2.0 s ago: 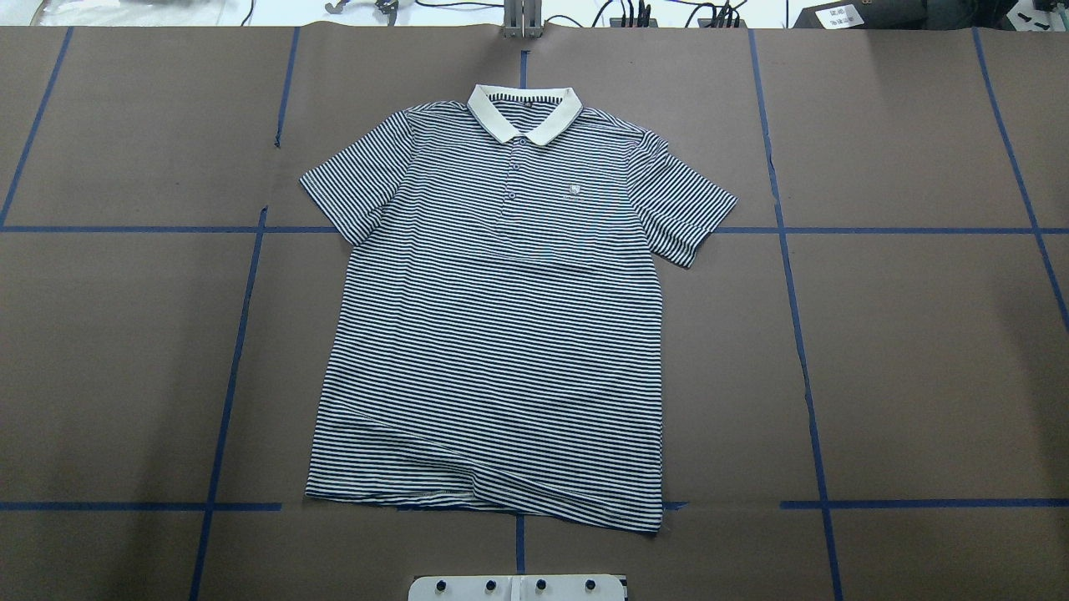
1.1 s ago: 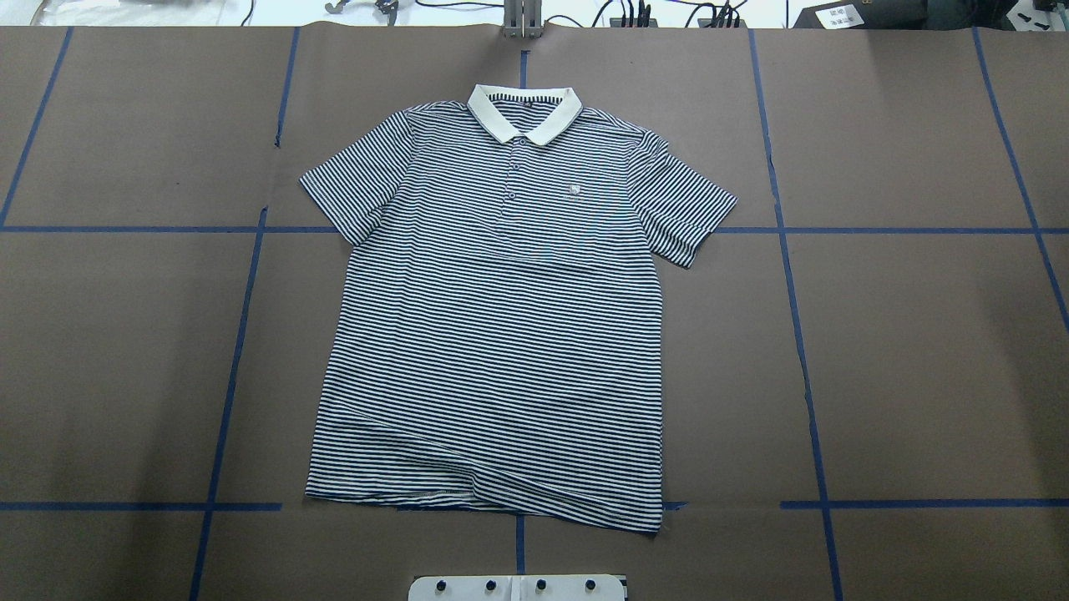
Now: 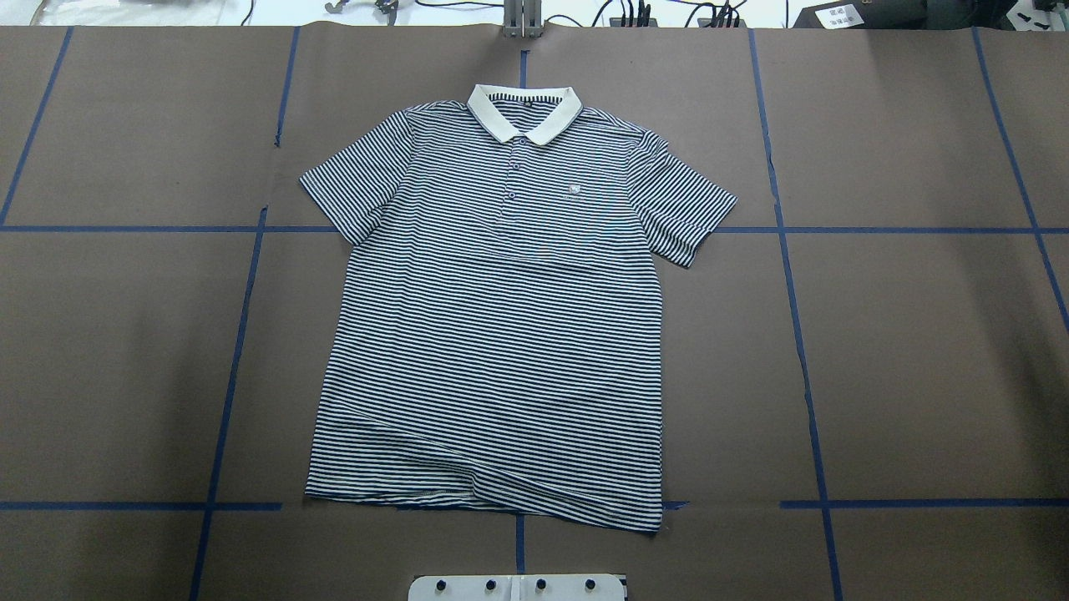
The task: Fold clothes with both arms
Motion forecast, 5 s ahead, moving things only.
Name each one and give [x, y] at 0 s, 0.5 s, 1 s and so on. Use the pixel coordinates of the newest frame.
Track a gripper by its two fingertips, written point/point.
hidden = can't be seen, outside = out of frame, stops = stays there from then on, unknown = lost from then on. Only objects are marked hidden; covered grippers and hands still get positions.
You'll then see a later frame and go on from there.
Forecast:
robot's right gripper: outside [862, 117]/[918, 114] [735, 146]/[765, 148] [710, 182]/[739, 183] [710, 194]/[738, 195] [714, 200]/[734, 200] [710, 192]/[712, 192] [634, 165]/[636, 165] [571, 163]/[573, 163] [552, 159]/[582, 166] [599, 135]/[659, 138]

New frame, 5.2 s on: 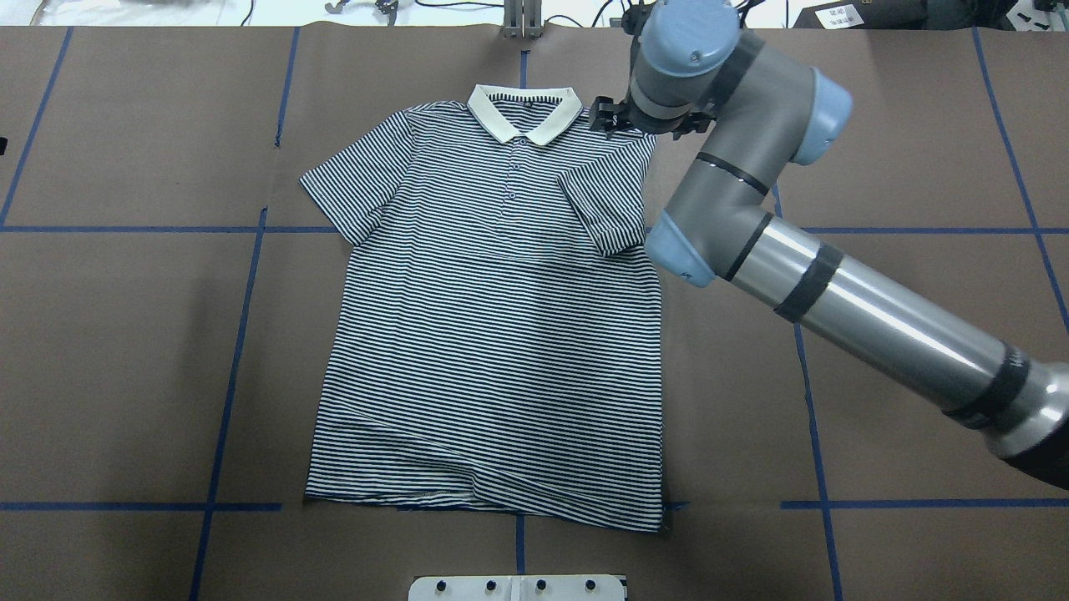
robot's left gripper: outside/[41, 147] [146, 143]/[181, 148] [247, 161]/[280, 162] [280, 171]/[310, 172] [293, 177]/[321, 178] [310, 178]/[317, 178] [326, 168]/[327, 168] [390, 151]/[391, 151] [439, 170]/[442, 170] [426, 170]/[468, 173] [395, 187]/[454, 193]
robot's right gripper: [656, 124]/[717, 122] [852, 105]/[910, 93] [991, 116]/[1045, 101] [1001, 119]/[1054, 103] [1001, 118]/[1055, 103] [1002, 119]/[1056, 103] [1001, 118]/[1055, 103] [1001, 119]/[1055, 104] [1001, 119]/[1056, 105] [991, 113]/[1047, 102] [899, 154]/[961, 154]

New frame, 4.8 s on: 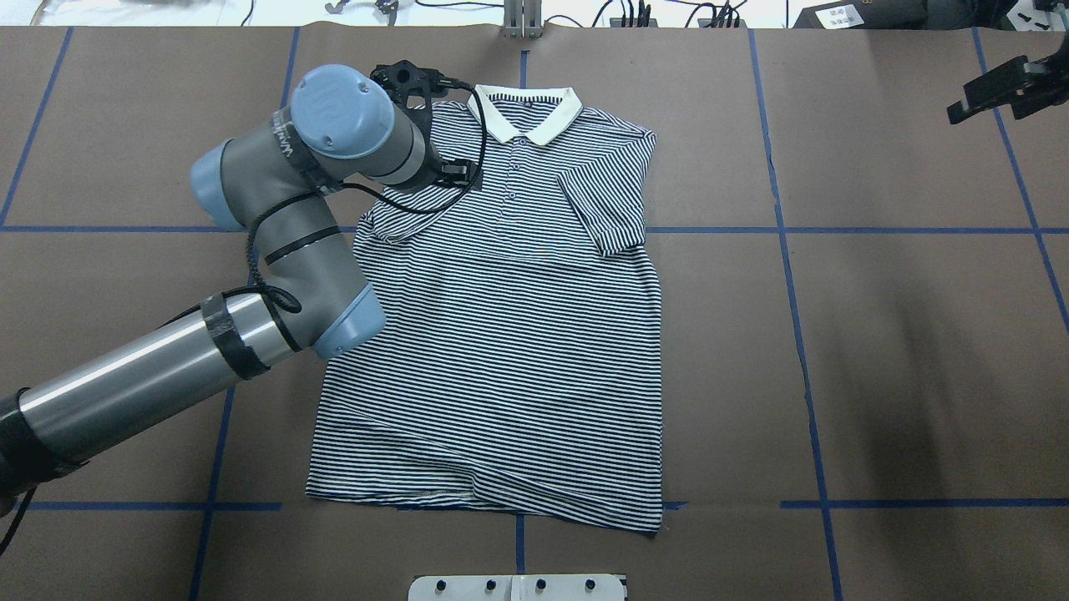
robot's left gripper: [409, 178]/[468, 184] [373, 202]/[433, 210] [317, 283]/[379, 291] [309, 389]/[350, 388] [298, 449]/[340, 449] [300, 464]/[337, 464] [302, 468]/[333, 469] [306, 477]/[335, 478] [323, 479]/[325, 479] [328, 479]/[329, 479] [335, 479]/[336, 479]
robot's right gripper: [950, 120]/[1009, 115] [825, 220]/[891, 227] [716, 353]/[782, 371] [674, 433]/[734, 450] [668, 449]/[727, 465] [668, 449]/[727, 465] [668, 448]/[728, 464] [668, 449]/[728, 465] [665, 455]/[725, 471] [642, 480]/[682, 494] [627, 499]/[666, 514]

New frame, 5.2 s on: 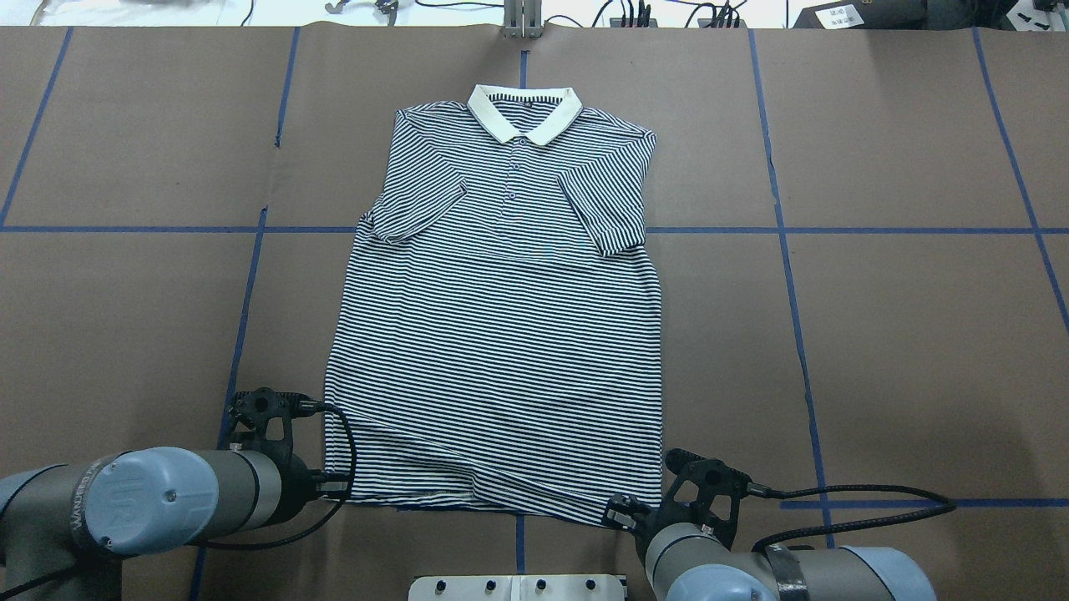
striped polo shirt: [503, 321] [503, 321] [503, 321] [507, 324] [510, 363] [509, 377] [508, 323] [509, 289] [509, 285] stops
robot's left gripper: [335, 479]/[336, 479] [334, 478]/[335, 478] [335, 479]/[336, 479] [336, 481]/[337, 481] [286, 509]/[288, 509] [291, 465]/[293, 465] [316, 294]/[317, 294] [339, 201]/[340, 202] [356, 188]/[358, 188] stops
robot's right gripper: [628, 502]/[665, 516] [635, 502]/[663, 512] [647, 503]/[653, 505] [667, 489]/[668, 489] [732, 501]/[733, 502] [754, 485]/[755, 486] [707, 323]/[707, 323] [679, 230]/[679, 230] [650, 202]/[650, 202] [660, 185]/[661, 185] [667, 170]/[668, 170]

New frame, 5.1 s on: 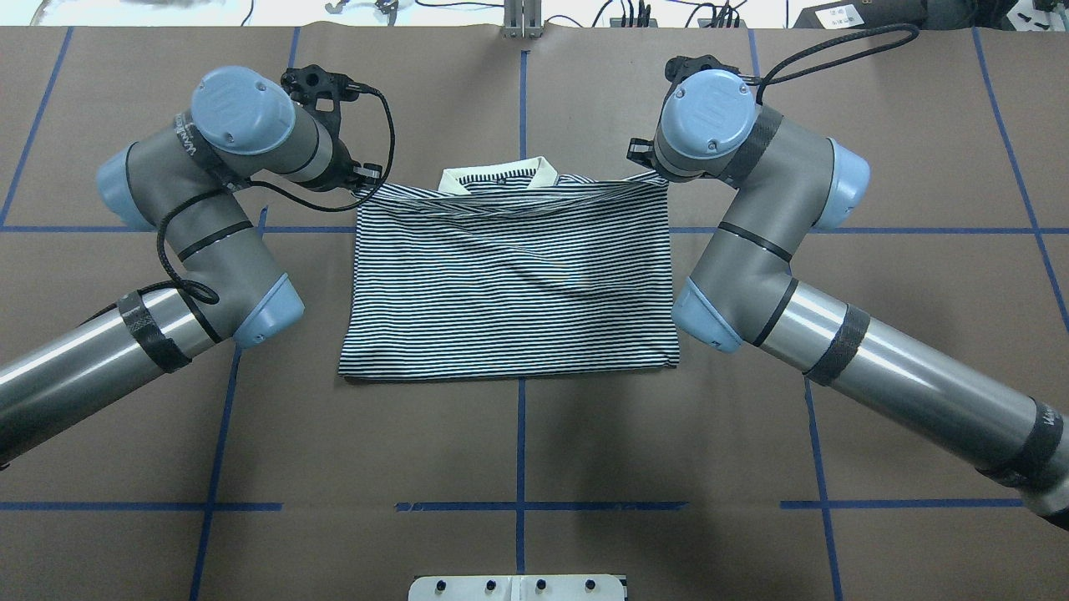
robot's left gripper: [357, 185]/[358, 185] [361, 179]/[362, 180] [352, 180]/[353, 180] [344, 172]/[345, 172] [343, 179]/[344, 179] [354, 199]/[355, 199] [353, 209]/[354, 209] [335, 198]/[372, 207] [315, 256]/[373, 266] [342, 339]/[373, 340] [346, 349]/[371, 349]
robot's right gripper: [666, 169]/[667, 169] [655, 163]/[656, 163] [665, 159]/[665, 159] [674, 153]/[675, 154] [675, 164]/[675, 165] [664, 176]/[665, 176] [660, 181]/[668, 183] [652, 162]/[704, 170] [688, 160]/[749, 166] stops

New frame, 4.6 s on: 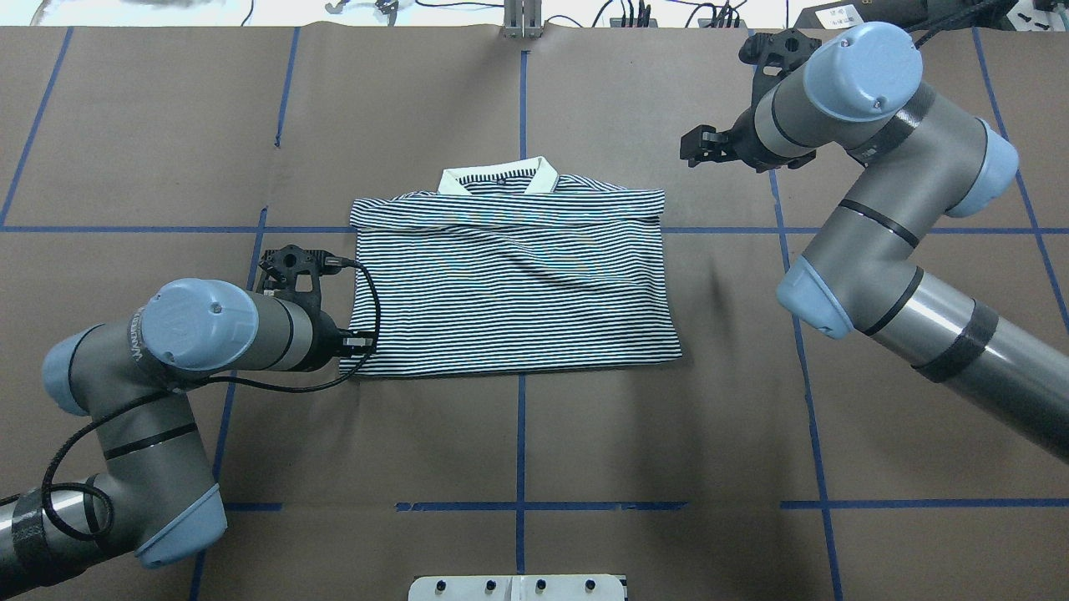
striped polo shirt: [509, 279] [509, 279] [507, 280] [504, 280] [486, 262] [453, 228] [427, 207] stops
robot's left gripper: [345, 345]/[371, 345] [347, 351]/[372, 352] [353, 362]/[374, 363] [344, 355]/[344, 355] [300, 251]/[301, 252] [307, 147]/[308, 147] [291, 107]/[298, 109] [237, 67]/[287, 89] [227, 64]/[281, 89] stops
robot's right gripper: [692, 161]/[753, 166] [692, 161]/[754, 166] [692, 161]/[753, 166] [692, 161]/[753, 166] [692, 162]/[753, 168] [692, 163]/[753, 169] [687, 164]/[748, 170] [614, 146]/[667, 164] [538, 137]/[570, 157] [522, 150]/[551, 169] [528, 166]/[554, 183]

